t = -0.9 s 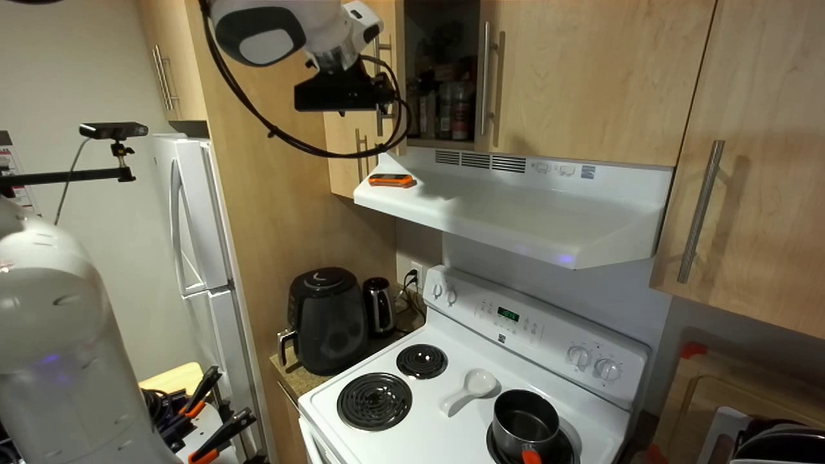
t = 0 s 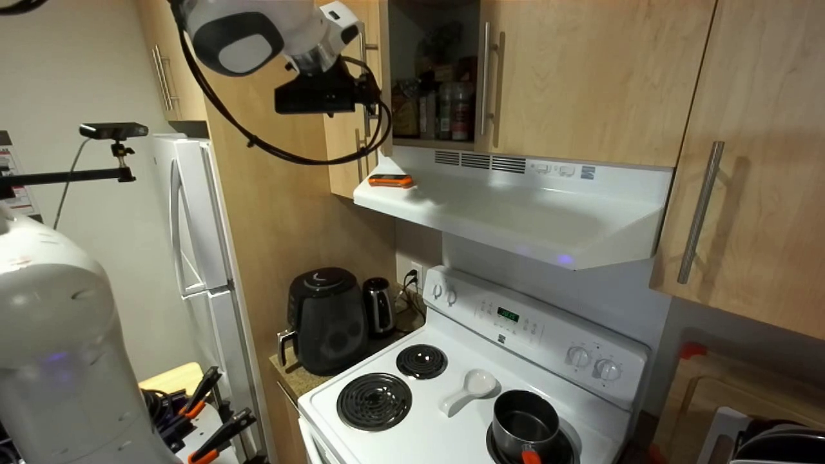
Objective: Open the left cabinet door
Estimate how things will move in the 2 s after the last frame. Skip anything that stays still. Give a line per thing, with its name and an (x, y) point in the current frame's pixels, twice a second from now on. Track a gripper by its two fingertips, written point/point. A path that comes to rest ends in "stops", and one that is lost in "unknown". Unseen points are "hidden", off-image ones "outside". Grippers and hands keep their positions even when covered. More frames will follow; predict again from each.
wooden cabinet door with metal handle: (380, 70) (371, 70) (364, 70) (359, 70) (357, 70)
gripper: (371, 113)/(333, 114) (359, 113)/(323, 115) (347, 113)/(313, 115) (339, 113)/(306, 116) (336, 113)/(304, 116)

